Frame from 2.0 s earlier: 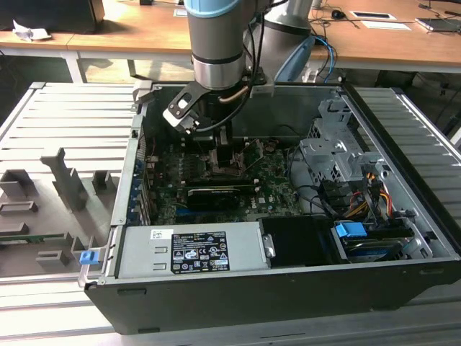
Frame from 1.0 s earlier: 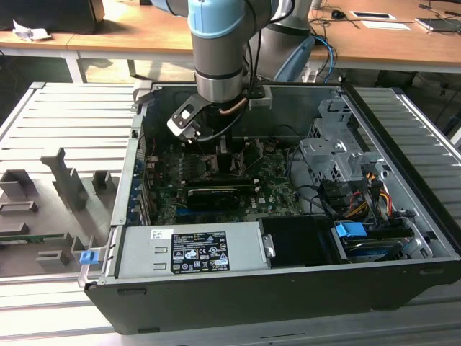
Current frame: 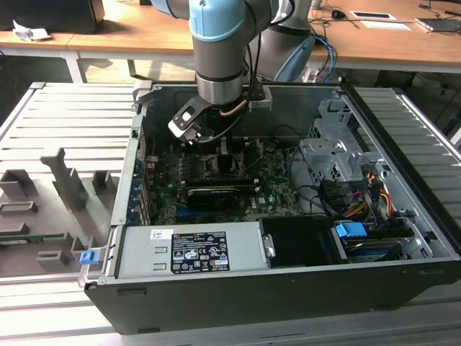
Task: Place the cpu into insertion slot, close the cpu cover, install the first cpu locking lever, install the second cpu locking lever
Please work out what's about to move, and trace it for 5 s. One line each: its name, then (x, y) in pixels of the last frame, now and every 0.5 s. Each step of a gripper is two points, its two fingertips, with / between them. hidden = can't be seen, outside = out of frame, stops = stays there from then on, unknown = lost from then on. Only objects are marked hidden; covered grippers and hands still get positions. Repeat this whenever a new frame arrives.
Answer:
gripper: (224, 175)/(223, 160) (224, 175)/(223, 160) (225, 176)/(223, 158) (225, 174)/(223, 157) (224, 167)/(224, 163) (224, 164)/(224, 164) stops

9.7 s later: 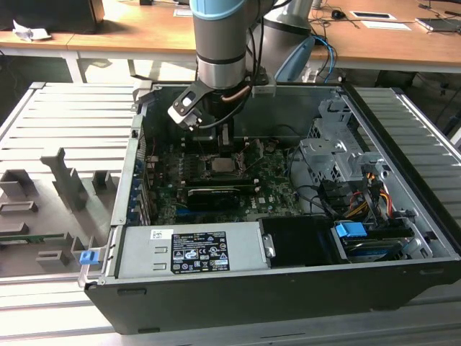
gripper: (225, 158)/(225, 158) (225, 158)/(225, 158) (225, 157)/(225, 157) (225, 157)/(225, 157) (225, 156)/(225, 155) (225, 154)/(225, 154) (226, 153)/(226, 153) (226, 152)/(226, 152) stops

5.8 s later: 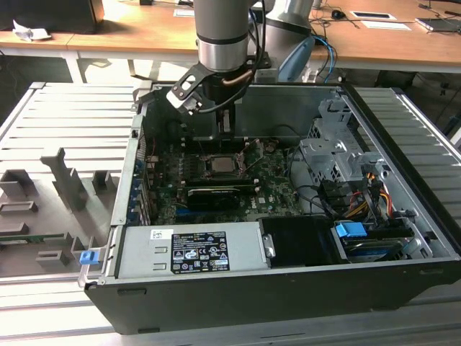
gripper: (226, 148)/(226, 148) (226, 147)/(226, 147) (226, 146)/(226, 146) (226, 145)/(226, 145) (226, 145)/(226, 145) (226, 145)/(226, 145) (226, 144)/(226, 143) (226, 143)/(226, 143) (226, 143)/(226, 143) (227, 141)/(227, 141) (232, 141)/(232, 141)

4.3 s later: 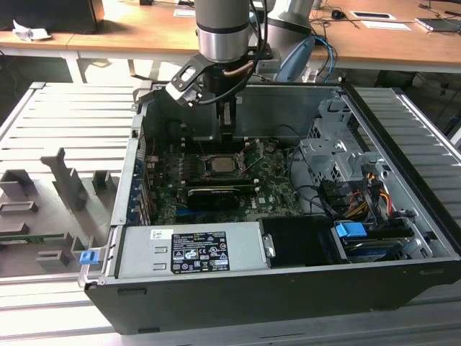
gripper: (226, 142)/(226, 142) (229, 141)/(229, 141) (233, 141)/(233, 141) (236, 141)/(236, 141) (239, 141)/(239, 140) (240, 141)/(240, 140) (242, 141)/(242, 140) stops

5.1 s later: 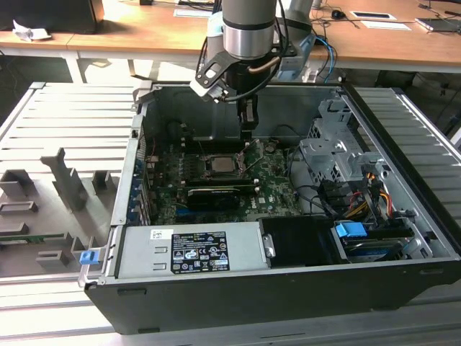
gripper: (245, 140)/(245, 140) (246, 140)/(246, 139) (247, 139)/(247, 139) (248, 139)/(248, 139) (252, 139)/(251, 139) (253, 139)/(253, 139) (254, 139)/(254, 139) (255, 139)/(255, 138) stops

